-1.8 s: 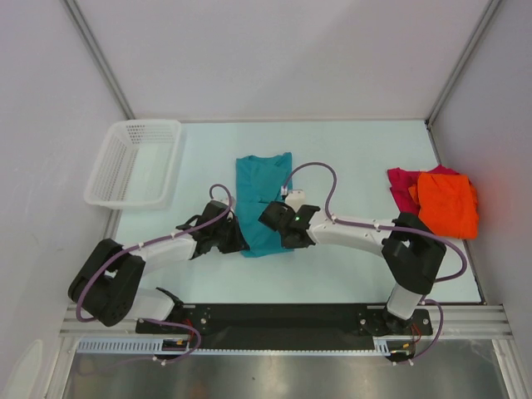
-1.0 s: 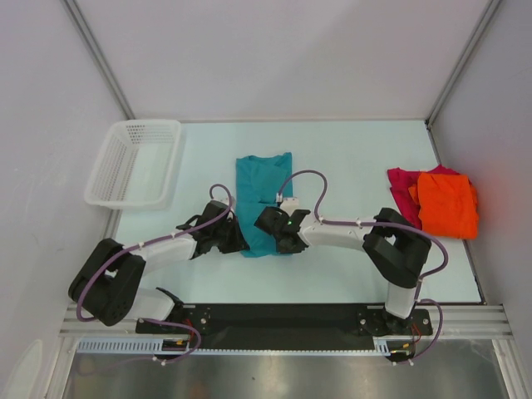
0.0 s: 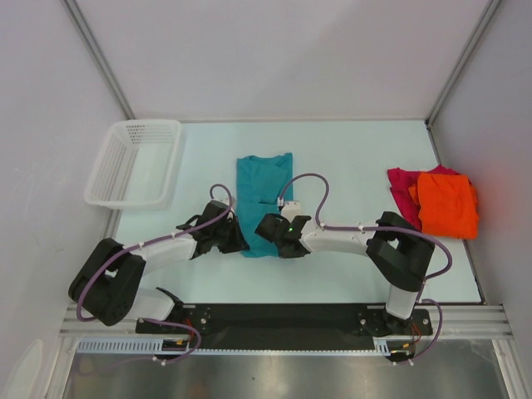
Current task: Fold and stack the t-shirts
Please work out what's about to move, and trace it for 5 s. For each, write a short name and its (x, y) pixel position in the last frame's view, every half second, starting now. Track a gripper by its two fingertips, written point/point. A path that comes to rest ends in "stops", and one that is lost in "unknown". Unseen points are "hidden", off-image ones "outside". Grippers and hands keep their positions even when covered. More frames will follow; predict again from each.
teal t-shirt: (264, 204) (264, 214) (264, 223) (265, 231) (266, 228) (267, 225) (267, 219) (266, 212) (267, 207) stops
robot's left gripper: (247, 248)/(248, 248) (246, 249)/(247, 249) (239, 253)/(240, 253) (233, 258)/(234, 258) (246, 233)/(247, 233) (264, 215)/(265, 215) (254, 203)/(254, 203) (254, 201)/(255, 201) (246, 190)/(267, 183) (244, 196)/(267, 188) (237, 194)/(262, 186)
robot's right gripper: (289, 252)/(294, 251) (289, 252)/(289, 252) (288, 263)/(288, 263) (282, 277)/(282, 277) (294, 230)/(294, 230) (299, 205)/(299, 205) (298, 194)/(298, 194) (299, 188)/(299, 188) (299, 177)/(299, 177) (299, 181)/(301, 181) (294, 176)/(296, 176)

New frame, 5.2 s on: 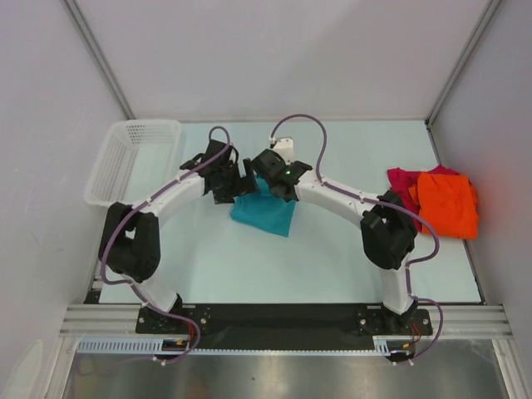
robot's left gripper: (234, 201)/(259, 193) (225, 214)/(250, 206) (222, 215)/(247, 208) (221, 215)/(246, 207) (236, 217)/(261, 211) (239, 209)/(264, 203) (230, 217)/(255, 212) (208, 236)/(234, 228) (201, 244)/(228, 236) (179, 222)/(209, 214) (148, 205)/(183, 202)
robot's right gripper: (286, 185)/(288, 185) (277, 187)/(279, 187) (275, 175)/(277, 175) (285, 169)/(286, 169) (290, 178)/(292, 178) (292, 188)/(293, 188) (298, 186)/(300, 186) (308, 211)/(311, 211) (313, 228)/(316, 228) (325, 227)/(329, 228) (347, 202)/(352, 203)

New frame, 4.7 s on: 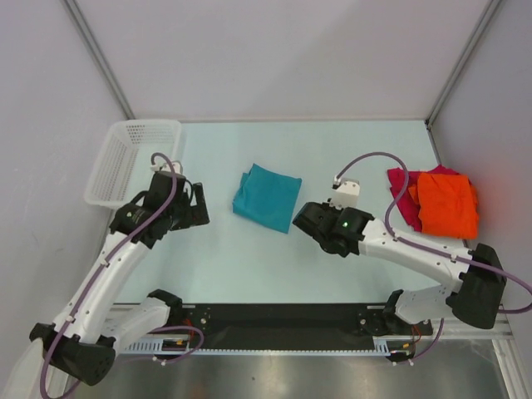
robot's left gripper: (173, 220)/(204, 215) (135, 198)/(172, 193) (139, 202)/(175, 195) (171, 195)/(202, 190) (199, 195)/(226, 190) (220, 198)/(246, 195) (223, 198)/(248, 195) (229, 199)/(254, 195) (240, 198)/(264, 194) (256, 201)/(262, 199) (261, 203)/(261, 203)
robot's right gripper: (334, 223)/(337, 224) (353, 194)/(357, 196) (355, 201)/(364, 204) (325, 207)/(336, 210) (296, 212)/(306, 215) (292, 214)/(302, 217) (289, 212)/(298, 216) (287, 208)/(295, 212) (286, 209)/(294, 213) (285, 213)/(294, 217) (286, 219)/(286, 219)

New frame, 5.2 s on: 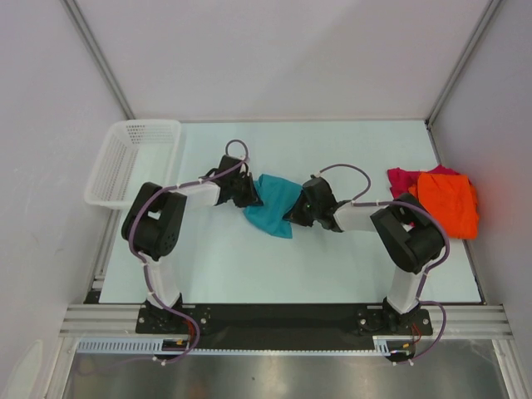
teal t-shirt: (274, 205) (281, 204) (308, 189) (342, 199) (377, 209) (408, 216) (409, 210) (410, 188) (419, 202) (424, 207) (426, 199)
robot's left gripper: (262, 205)/(262, 205) (270, 204)/(270, 204) (300, 195)/(301, 195) (335, 208)/(335, 207) (374, 218)/(374, 218) (401, 223)/(401, 223) (404, 219)/(405, 218) (392, 187)/(393, 187) (395, 195)/(395, 195) (405, 213)/(405, 212) (408, 204)/(408, 204)
robot's right gripper: (285, 219)/(285, 219) (298, 210)/(298, 210) (322, 184)/(322, 184) (357, 188)/(357, 188) (390, 191)/(390, 191) (437, 204)/(437, 204) (435, 199)/(435, 199) (432, 173)/(432, 173) (440, 183)/(440, 183) (452, 201)/(452, 201) (458, 192)/(458, 192)

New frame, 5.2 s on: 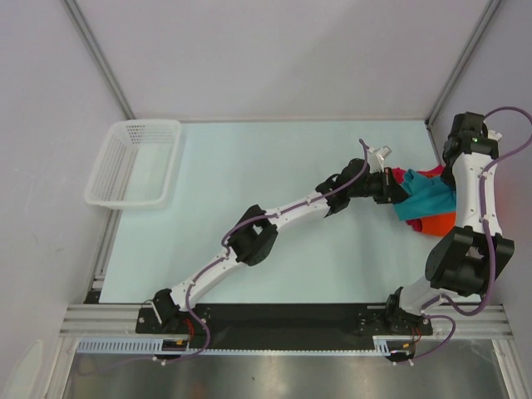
teal t-shirt: (427, 196) (425, 196) (424, 198) (428, 197) (439, 208) (455, 220) (463, 221) (474, 222) stops
robot's left gripper: (411, 200)/(411, 200) (408, 200)/(408, 200) (404, 204)/(405, 204) (407, 197)/(408, 198) (391, 210)/(411, 221) (373, 217)/(393, 228) (364, 221)/(384, 233) (353, 218)/(373, 229) (347, 219)/(367, 230) stops
robot's right gripper: (461, 191)/(461, 191) (459, 194)/(459, 194) (459, 204)/(459, 204) (466, 201)/(466, 201) (493, 213)/(493, 213) (481, 212)/(497, 217) (468, 177)/(484, 183) (418, 189)/(433, 191) (418, 213)/(433, 215) (431, 219)/(447, 222) (428, 218)/(444, 220)

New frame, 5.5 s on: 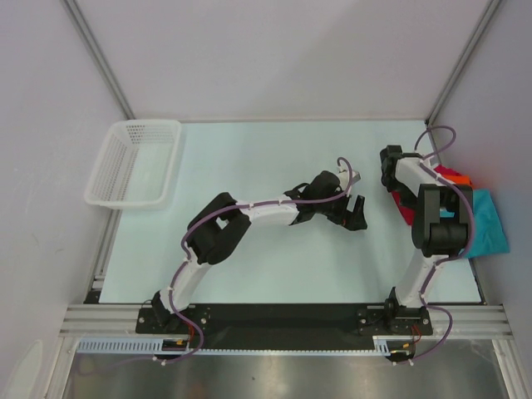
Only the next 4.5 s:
teal t-shirt: (472, 224) (472, 224) (472, 224) (472, 224) (471, 223) (467, 214) (462, 194) (459, 194) (458, 198) (454, 199)
robot's right gripper: (422, 211)/(438, 212) (420, 206)/(436, 208) (419, 206)/(435, 207) (426, 214)/(439, 215) (436, 211)/(436, 211) (445, 193)/(445, 193) (437, 175)/(437, 175) (420, 177)/(432, 179) (432, 171)/(445, 175) (440, 180)/(451, 184)

